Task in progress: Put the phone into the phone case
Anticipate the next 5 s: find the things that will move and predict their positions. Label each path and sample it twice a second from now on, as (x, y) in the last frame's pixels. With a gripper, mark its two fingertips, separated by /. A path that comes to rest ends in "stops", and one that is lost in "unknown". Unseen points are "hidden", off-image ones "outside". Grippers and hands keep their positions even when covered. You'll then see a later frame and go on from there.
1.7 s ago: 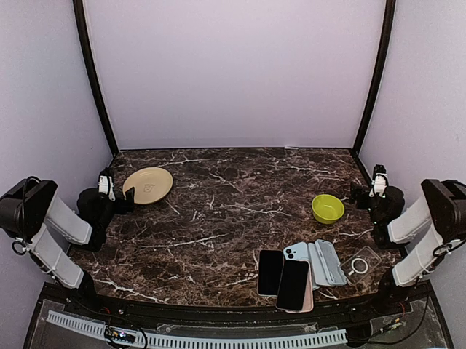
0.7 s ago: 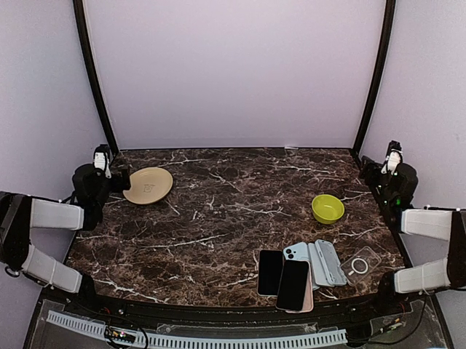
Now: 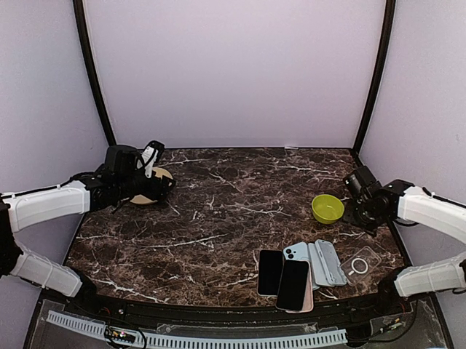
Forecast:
clear phone case with white ring: (360, 265) (360, 265) (361, 263) (362, 235) (306, 236) (240, 246) (233, 245) stops
right gripper: (345, 221)/(374, 234) (346, 245)/(372, 253) (346, 260)/(369, 263) (352, 228)/(371, 233) (296, 231)/(315, 233) (229, 246)/(249, 244) (222, 250)/(245, 248) (220, 246)/(262, 242) (260, 265)/(309, 263) (270, 283)/(319, 284) (275, 286)/(313, 287)

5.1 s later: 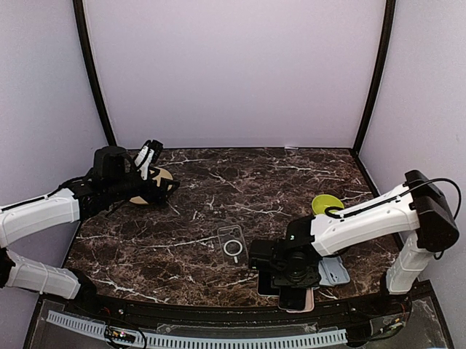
black-screen phone with purple edge: (293, 284) (291, 272) (274, 249) (248, 211) (244, 194) (233, 214) (226, 233) (229, 236) (231, 240) (233, 243) (235, 246)
right gripper: (277, 286)/(311, 286) (275, 276)/(309, 274) (259, 255)/(289, 251) (236, 212)/(254, 211) (233, 195)/(247, 190) (221, 218)/(241, 214) (214, 239)/(238, 235) (216, 243)/(241, 239) (219, 246)/(244, 243) (219, 249)/(247, 246) (220, 251)/(250, 250)

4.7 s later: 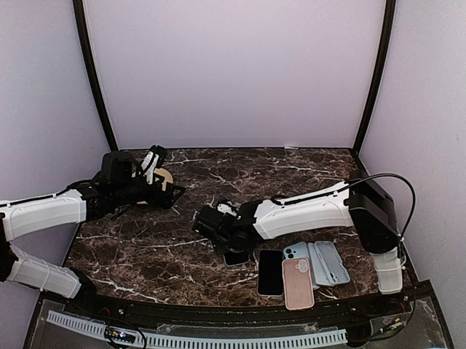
clear phone case with white ring: (234, 246) (236, 248) (238, 250) (240, 251) (243, 250) (243, 250) (242, 250) (236, 249) (236, 249) (236, 249) hidden
black-screen phone with purple edge: (234, 244) (236, 247) (238, 249) (240, 251) (244, 249) (244, 249) (243, 249) (236, 249) (236, 249) (236, 249) hidden
left gripper: (186, 190)/(184, 188) (186, 191)/(184, 188) (186, 191)/(185, 188) (188, 193)/(186, 190) (195, 205)/(194, 202) (208, 223)/(208, 220) (220, 247)/(220, 245) (221, 252)/(221, 249) (214, 232)/(215, 228) (220, 229)/(221, 226) (223, 235)/(226, 232)
right gripper: (219, 250)/(248, 248) (220, 252)/(252, 251) (221, 253)/(255, 254) (222, 254)/(258, 256) (226, 253)/(262, 256) (251, 226)/(289, 229) (254, 240)/(288, 242) (243, 241)/(276, 241) (240, 255)/(268, 252) (241, 277)/(268, 273) (240, 286)/(266, 281)

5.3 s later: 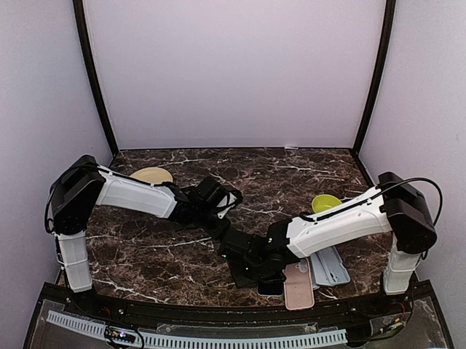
left gripper: (224, 238)/(227, 236) (219, 231)/(222, 228) (206, 221)/(209, 218) (206, 221)/(209, 218) (207, 222)/(210, 219) (208, 222)/(211, 219) (208, 222)/(211, 220) (206, 221)/(208, 218) stops
right gripper: (239, 286)/(265, 282) (241, 285)/(266, 279) (230, 277)/(253, 271) (228, 281)/(251, 273) (228, 288)/(252, 279) (229, 288)/(252, 279) (227, 280)/(251, 272) (222, 267)/(251, 259) (218, 254)/(252, 246) stops

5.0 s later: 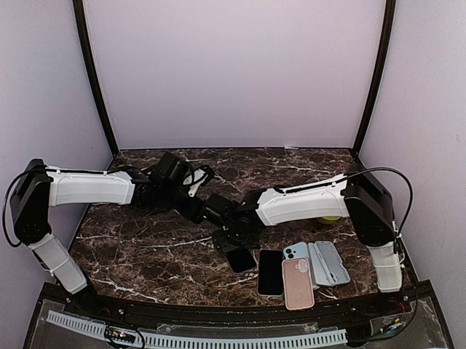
clear phone case with white ring: (237, 252) (237, 252) (237, 252) (237, 252) hidden hidden hidden hidden (234, 243) stops
black-screen phone with purple edge: (237, 251) (237, 251) (237, 251) (237, 251) hidden hidden hidden hidden (234, 242) stops
left gripper: (203, 220)/(206, 217) (206, 222)/(209, 220) (214, 227)/(216, 224) (217, 236)/(219, 233) (216, 237)/(219, 234) (214, 235)/(217, 232) (212, 234)/(215, 231) (211, 232)/(214, 229) (207, 224)/(210, 221) stops
right gripper: (221, 254)/(253, 246) (219, 252)/(253, 244) (246, 260)/(282, 253) (245, 276)/(278, 271) (240, 278)/(269, 270) (233, 275)/(258, 264) (228, 272)/(250, 259) (227, 265)/(250, 254) (220, 243)/(246, 234) stops

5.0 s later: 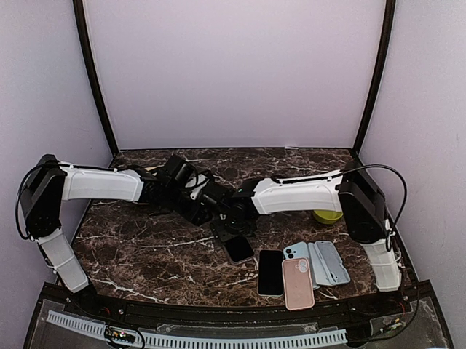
clear phone case with white ring: (234, 242) (238, 237) (241, 225) (242, 201) (244, 216) (243, 236) (238, 237) (237, 238) (236, 233) (233, 227) (231, 214)
black-screen phone with purple edge: (234, 241) (238, 237) (242, 225) (243, 201) (245, 216) (243, 235) (238, 236) (238, 238) (237, 233) (234, 227) (231, 214)
left gripper: (207, 222)/(210, 219) (210, 216)/(214, 212) (215, 215)/(214, 206) (222, 230)/(213, 213) (230, 244)/(220, 229) (227, 246)/(216, 233) (233, 255)/(222, 239) (239, 258)/(228, 242) (244, 247)/(234, 235) (235, 241)/(228, 233) (228, 230)/(224, 225)
right gripper: (220, 241)/(248, 233) (224, 232)/(247, 227) (228, 216)/(244, 213) (229, 188)/(245, 187) (232, 202)/(248, 201) (229, 225)/(245, 223) (226, 224)/(241, 223) (227, 227)/(242, 226) (226, 219)/(242, 220) (226, 214)/(241, 214) (233, 201)/(244, 197)

